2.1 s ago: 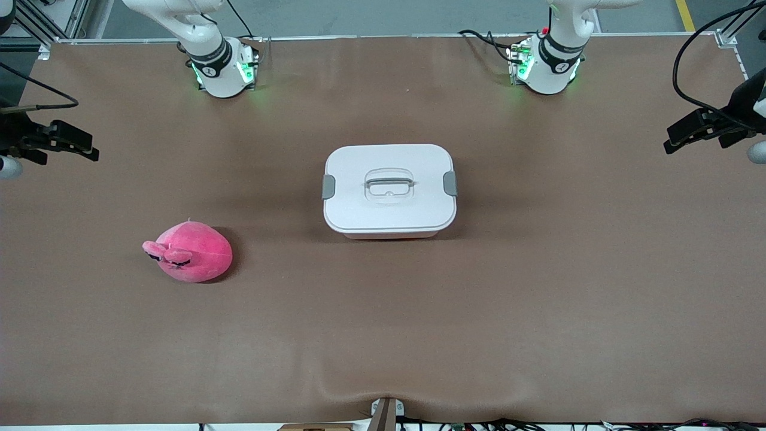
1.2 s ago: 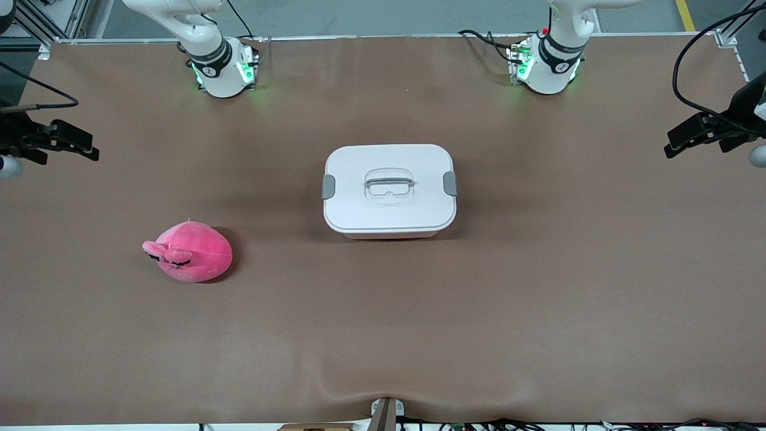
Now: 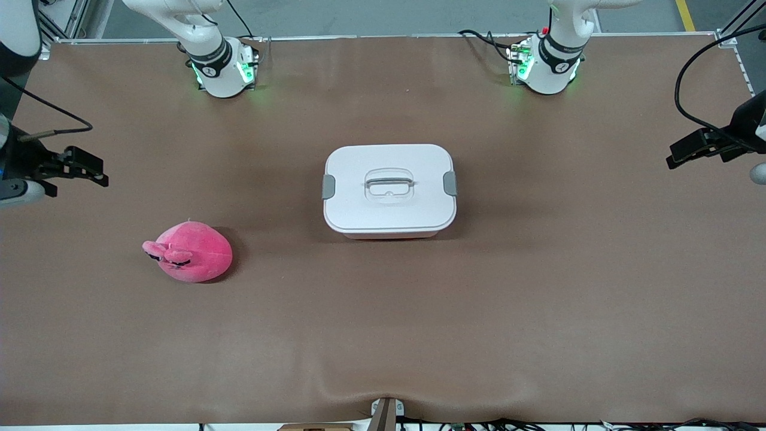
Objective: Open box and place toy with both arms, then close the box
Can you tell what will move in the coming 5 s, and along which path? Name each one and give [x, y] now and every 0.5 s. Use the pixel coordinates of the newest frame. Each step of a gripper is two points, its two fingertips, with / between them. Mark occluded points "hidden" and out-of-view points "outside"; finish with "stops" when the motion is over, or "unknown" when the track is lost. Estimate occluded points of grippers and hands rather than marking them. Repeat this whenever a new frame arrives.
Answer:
robot's left gripper: [671, 165]/[720, 158] [654, 184]/[702, 179] [628, 198]/[673, 188] [607, 206]/[651, 192] [589, 210]/[629, 192] [569, 217]/[605, 195] [537, 222]/[569, 195] [514, 223]/[542, 193] [481, 221]/[503, 188] [458, 220]/[476, 185] [433, 213]/[447, 179]
robot's right gripper: [58, 192]/[105, 182] [90, 209]/[133, 198] [111, 220]/[152, 209] [126, 231]/[166, 224] [140, 249]/[179, 244] [160, 260]/[197, 254] [162, 255]/[198, 248] [169, 251]/[198, 246] [181, 249]/[189, 248] [181, 251]/[187, 250] [177, 258]/[181, 255]

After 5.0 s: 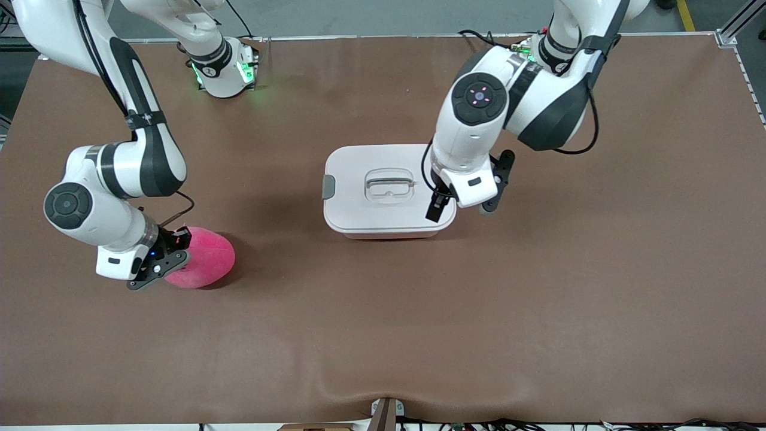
pink plush toy: [196, 257] [181, 272] [166, 273] [160, 269] [153, 265] [156, 258] [161, 250] [181, 248] [194, 240] [193, 225] [211, 215]
robot's left gripper: [434, 214]/[448, 179] [418, 207]/[429, 172] [408, 202]/[416, 168] [393, 205]/[398, 171] [392, 205]/[391, 172] [390, 198]/[390, 165] [391, 196]/[391, 165] [391, 186]/[391, 179] stops
robot's right gripper: [177, 257]/[182, 254] [159, 267]/[163, 263] [144, 269]/[147, 265] [135, 266]/[138, 260] [133, 259]/[135, 254] [133, 243]/[134, 237] [148, 241]/[149, 235] [168, 238]/[168, 232] [185, 232]/[184, 226] [176, 206]/[175, 200] [201, 197]/[199, 191]

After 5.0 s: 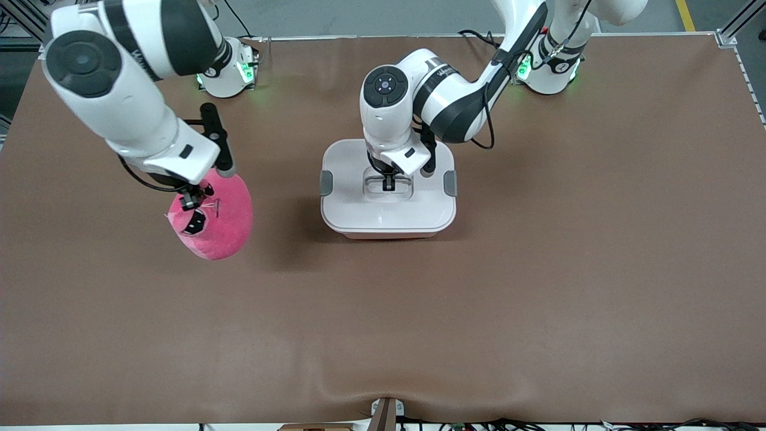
pink plush toy: [211, 215] [225, 204] [217, 207] [230, 200] [272, 181] [292, 178] [313, 175] [331, 173] [335, 174] [356, 182] [392, 194]
white box lid with handle: [388, 186] [392, 189] [406, 195] [442, 209] [467, 214] [502, 220] [536, 226] [566, 231] stops
robot's left gripper: [389, 181]/[389, 179] [391, 183]/[391, 181] [406, 189]/[406, 187] [444, 203]/[444, 201] [468, 209]/[468, 206] [511, 216]/[511, 214] [554, 224]/[555, 221] [573, 227]/[573, 225] stops
robot's right gripper: [199, 197]/[198, 192] [218, 184]/[216, 179] [211, 185]/[209, 179] [226, 176]/[224, 171] [276, 153]/[274, 148] [310, 147]/[308, 142] [332, 150]/[330, 145] [348, 150]/[346, 146] [355, 155]/[354, 151] [364, 166]/[357, 146] [365, 171]/[355, 141]

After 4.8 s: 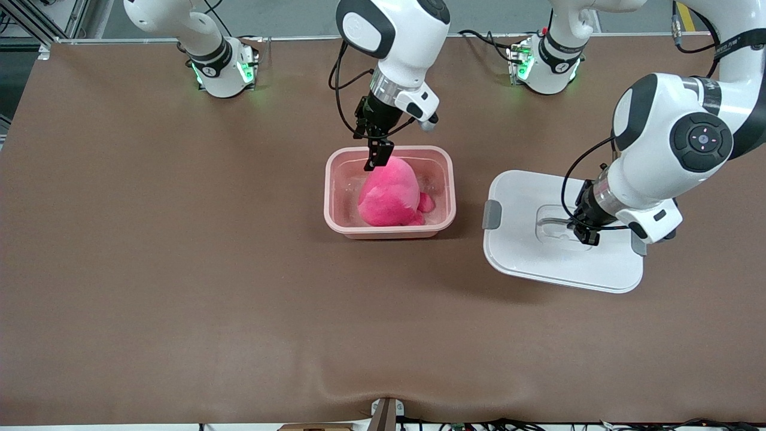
white box lid with handle: [564, 231] [564, 231] [564, 231] [564, 231] [561, 230] [549, 227] [531, 222] [507, 214] [481, 207] [457, 200] [440, 196]
robot's left gripper: [572, 227]/[572, 224] [572, 227]/[572, 224] [572, 227]/[572, 224] [571, 227]/[572, 224] [569, 226]/[569, 223] [558, 223]/[559, 221] [538, 218]/[538, 215] [514, 210]/[514, 207] [486, 202]/[486, 200] [460, 197]/[460, 194] [442, 192]/[441, 190]
robot's right gripper: [367, 169]/[357, 139] [339, 185]/[338, 153] [295, 206]/[309, 172] [241, 211]/[270, 181] [169, 219]/[207, 194] [121, 215]/[162, 196] [80, 199]/[122, 187] [64, 175]/[108, 167] [43, 153]/[89, 149] [32, 139]/[80, 135] [37, 142]/[85, 138]

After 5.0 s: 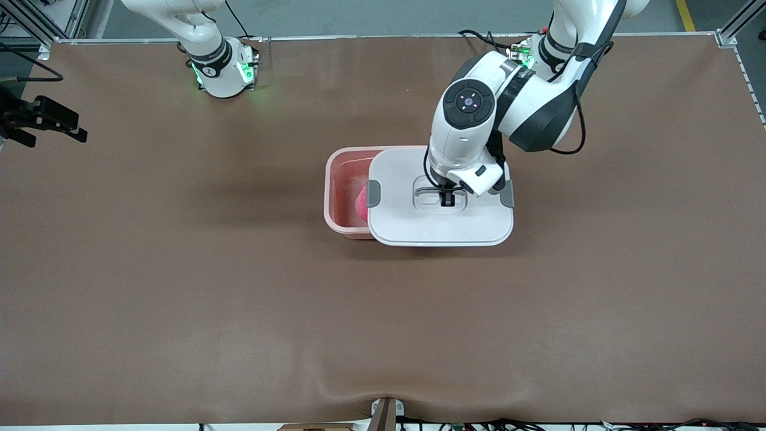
white box lid with handle: [440, 196] [421, 195] [411, 193] [404, 195] [397, 196] [394, 194] stops
robot's left gripper: [442, 192]/[442, 190] [422, 189]/[421, 186] [411, 187]/[411, 185] [403, 192]/[403, 190] [398, 189]/[398, 186] [394, 186]/[394, 184] stops

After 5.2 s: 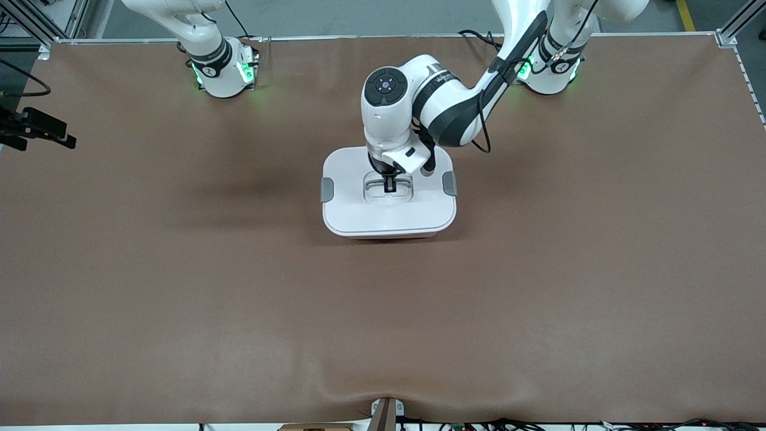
robot's left gripper: [389, 184]/[389, 182] [390, 184]/[390, 182] [390, 184]/[390, 182] [387, 197]/[385, 173] [399, 208]/[399, 174] [431, 224]/[435, 187] [469, 238]/[481, 202] [513, 250]/[529, 214] [545, 258]/[564, 223] [574, 257]/[596, 223] [595, 244]/[621, 213]

